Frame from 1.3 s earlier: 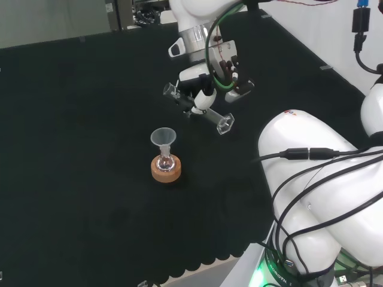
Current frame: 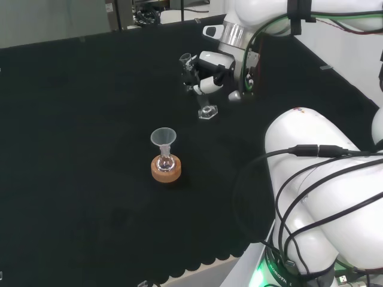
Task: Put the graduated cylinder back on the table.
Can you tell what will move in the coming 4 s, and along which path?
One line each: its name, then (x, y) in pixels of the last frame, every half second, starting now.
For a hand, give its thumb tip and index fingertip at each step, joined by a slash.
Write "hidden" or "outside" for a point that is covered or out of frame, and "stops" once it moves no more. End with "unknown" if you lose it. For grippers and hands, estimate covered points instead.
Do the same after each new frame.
clear graduated cylinder: (197, 87) (192, 88) (189, 90) (188, 92) (188, 93) (190, 92) stops
five-fingered robot hand: (188, 88)/(184, 76) (183, 89)/(182, 77) (180, 91)/(180, 80) (180, 93)/(180, 82) (180, 94)/(181, 83) (182, 94)/(179, 85) (183, 92)/(179, 83) (183, 87)/(179, 75) (183, 82)/(180, 67)

